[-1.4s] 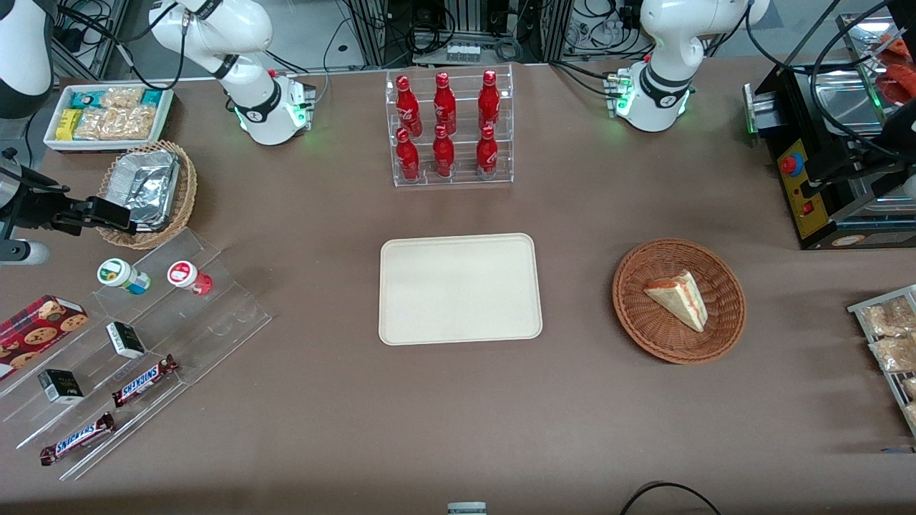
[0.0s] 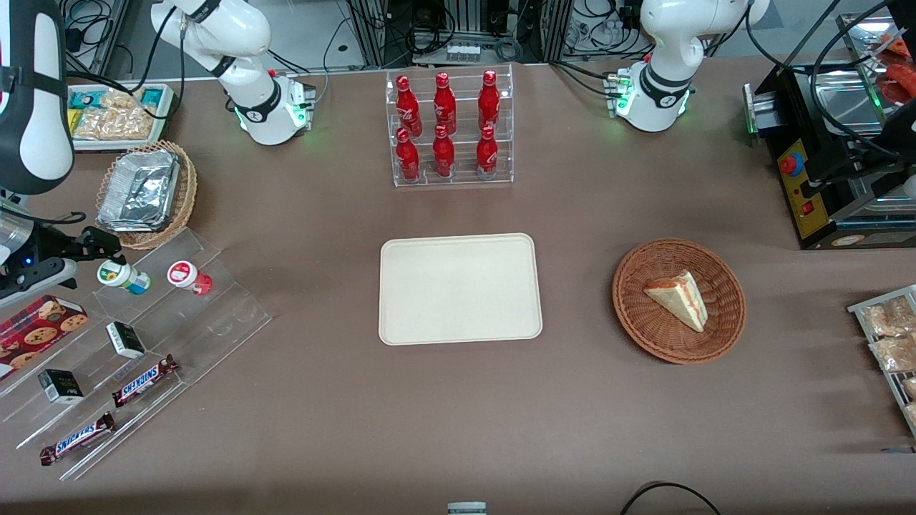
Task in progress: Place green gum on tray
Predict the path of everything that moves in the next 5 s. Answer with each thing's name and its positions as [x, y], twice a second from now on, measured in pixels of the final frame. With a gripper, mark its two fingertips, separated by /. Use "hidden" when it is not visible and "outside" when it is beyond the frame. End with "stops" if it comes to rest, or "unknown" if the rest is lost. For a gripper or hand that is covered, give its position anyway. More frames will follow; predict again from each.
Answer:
green gum canister: [123, 276] [123, 276] [123, 276] [123, 276] [123, 276] [122, 278] [115, 278] [140, 273] [219, 263] hidden hidden
black robot gripper: [124, 262]/[129, 243] [124, 264]/[130, 246] [123, 266]/[131, 249] [122, 269]/[132, 252] [125, 276]/[134, 258] [125, 281]/[134, 265] [117, 282]/[126, 267] [142, 278]/[151, 263] [227, 269]/[233, 253] [310, 268]/[315, 252] [377, 273]/[383, 259]

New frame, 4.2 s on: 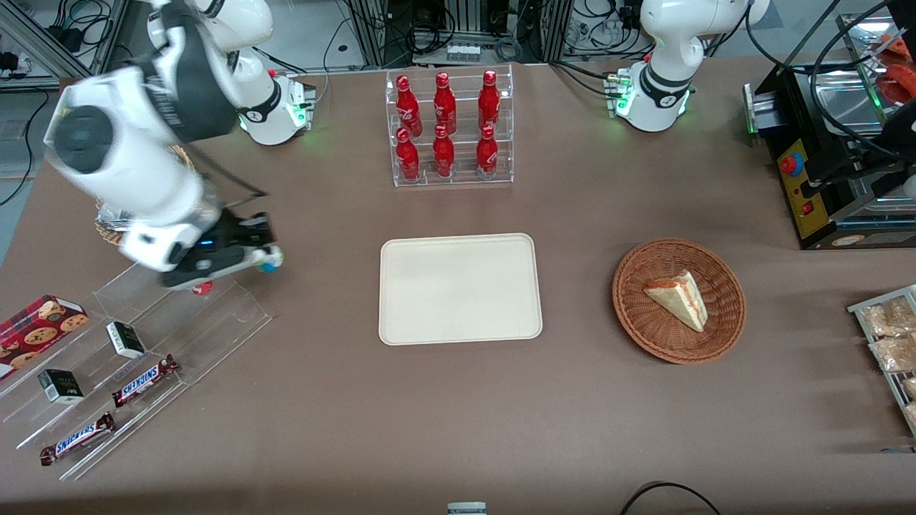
green gum canister: [259, 259] hidden hidden hidden hidden hidden hidden [459, 267] stops
black robot gripper: [269, 265]/[273, 248] [336, 270]/[341, 255] [403, 275]/[410, 262] [450, 278]/[456, 266] [457, 277]/[462, 264] [438, 274]/[443, 257] [384, 261]/[387, 243] [330, 248]/[331, 230] [265, 241]/[264, 223] [194, 237]/[191, 220] [134, 234]/[130, 219]

